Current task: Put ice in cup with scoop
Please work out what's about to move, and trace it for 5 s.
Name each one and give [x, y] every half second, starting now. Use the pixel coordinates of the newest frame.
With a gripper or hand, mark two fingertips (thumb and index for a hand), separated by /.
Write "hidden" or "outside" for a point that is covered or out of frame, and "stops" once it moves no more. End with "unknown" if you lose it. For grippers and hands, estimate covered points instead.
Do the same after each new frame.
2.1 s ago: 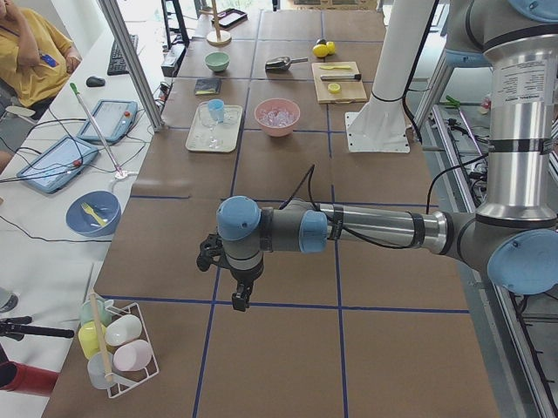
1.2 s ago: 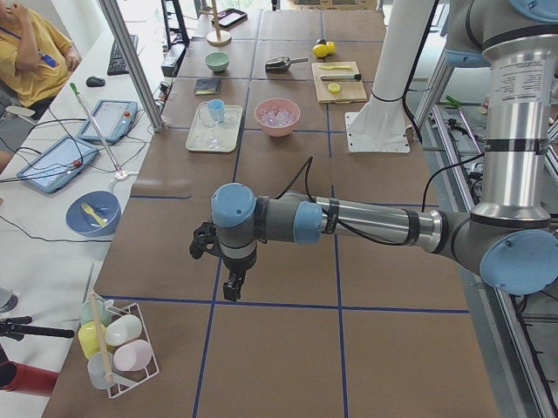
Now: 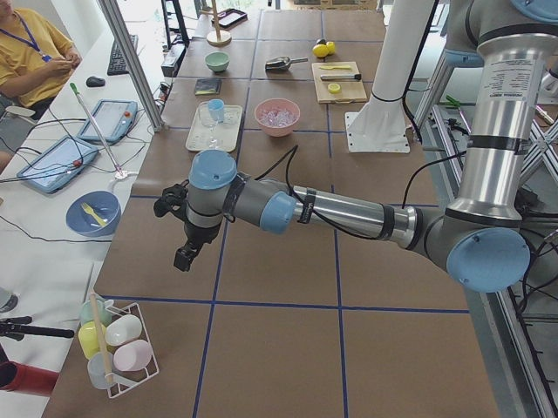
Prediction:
robot's left gripper: [184, 264]/[205, 239] [192, 223]/[217, 207] [222, 179]/[247, 172] [254, 152]/[276, 149] [268, 139]/[288, 138] stops
robot's right gripper: [274, 8]/[271, 2] [274, 10]/[271, 3] [274, 12]/[270, 5] [274, 14]/[270, 8] [275, 18]/[271, 11] [278, 28]/[277, 21] [290, 44]/[289, 37] [299, 59]/[299, 51] [304, 66]/[303, 58] [306, 67]/[305, 60] [306, 68]/[306, 62]

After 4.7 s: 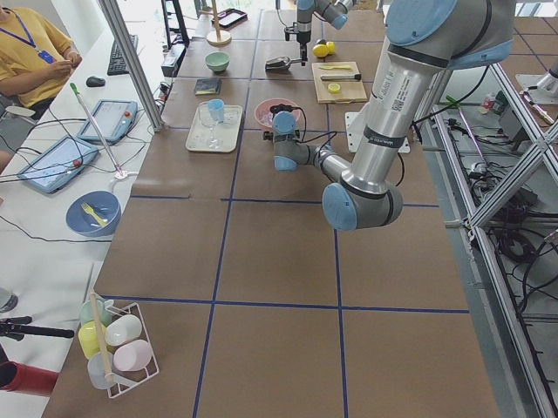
metal scoop: [282, 64] [282, 64] [282, 64] [281, 63] [280, 63] [277, 63] [273, 63] [280, 70] [285, 77] [286, 82] [287, 86]
robot's right gripper: [306, 67]/[305, 61] [306, 67]/[306, 63] [306, 66]/[306, 64] [304, 63]/[304, 61] [305, 62]/[303, 60] [296, 55]/[293, 53] [295, 50]/[292, 48] [303, 52]/[299, 50] [306, 56]/[302, 55] [306, 61]/[302, 59] [305, 64]/[301, 62]

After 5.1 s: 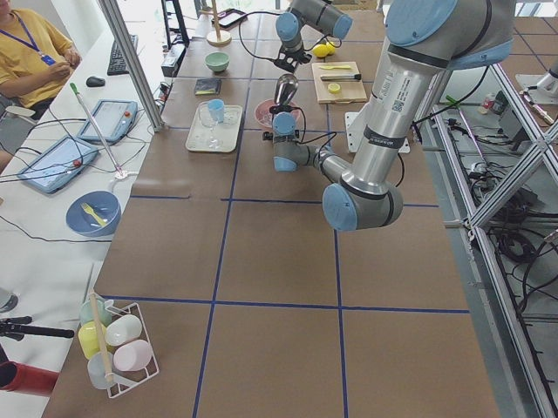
metal scoop: [287, 87] [288, 90] [288, 94] [287, 98] [286, 101] [285, 102] [284, 101] [282, 99] [278, 95] [274, 90] [265, 86]
robot's right gripper: [305, 64]/[301, 62] [305, 67]/[301, 65] [307, 71]/[303, 69] [304, 78]/[300, 76] [300, 86]/[296, 85] [301, 86]/[297, 84] [300, 89]/[296, 87] [298, 93]/[295, 91] [298, 91]/[294, 89] [299, 85]/[295, 83] [290, 76]/[287, 74]

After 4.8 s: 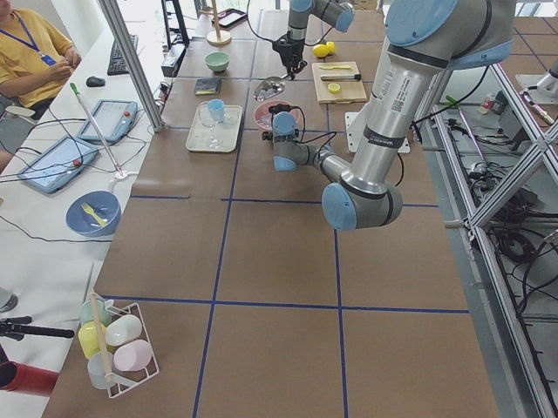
metal scoop: [271, 87] [253, 84] [235, 81] [228, 81] [229, 80] [229, 79] [230, 77] [230, 76] [229, 73] [227, 62] [229, 49]
robot's right gripper: [295, 80]/[292, 78] [279, 71]/[276, 69] [258, 71]/[256, 68] [255, 72]/[253, 69] [256, 66]/[254, 64] [256, 61]/[252, 58] [255, 58]/[252, 55] [255, 57]/[251, 55] [255, 57]/[251, 55] [254, 52]/[251, 49] [259, 38]/[257, 36]

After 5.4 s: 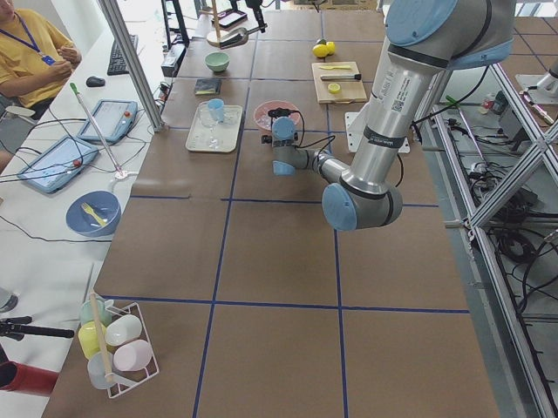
metal scoop: [238, 37] [255, 37] [265, 49] [274, 62] [276, 65] [279, 67] stops
hand on the left: [66, 61]/[71, 65] [65, 62]/[71, 66] [64, 60]/[70, 65] [63, 58]/[69, 63] [60, 55]/[66, 59] [57, 51]/[63, 55] stops
hand on the right: [63, 50]/[58, 52] [61, 45]/[55, 43] [60, 44]/[54, 41] [58, 43]/[52, 39] [59, 44]/[54, 44] [61, 45]/[55, 48] stops
robot's left gripper: [268, 141]/[288, 139] [268, 140]/[288, 139] [268, 140]/[288, 139] [268, 140]/[288, 139] [268, 140]/[288, 139] [268, 140]/[288, 139] [268, 140]/[288, 139] [268, 140]/[288, 139] [267, 141]/[287, 139] [242, 150]/[262, 148] [200, 177]/[222, 172]
robot's right gripper: [268, 34]/[267, 31] [284, 35]/[284, 32] [294, 58]/[295, 55] [301, 69]/[301, 66] [305, 71]/[305, 68] [305, 73]/[305, 69] [296, 70]/[297, 61] [281, 46]/[280, 37] [285, 16]/[281, 7] [295, 12]/[291, 4] [295, 12]/[292, 5]

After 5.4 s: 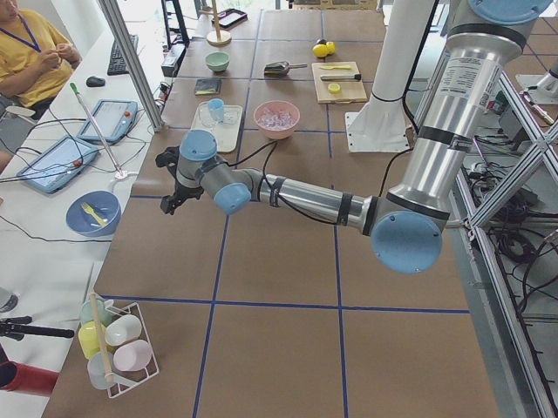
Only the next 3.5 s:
robot's left gripper: [171, 212]/[195, 199] [171, 273]/[189, 246] [214, 320]/[222, 285] [221, 321]/[226, 286] [211, 313]/[220, 279] [210, 307]/[219, 274] stops

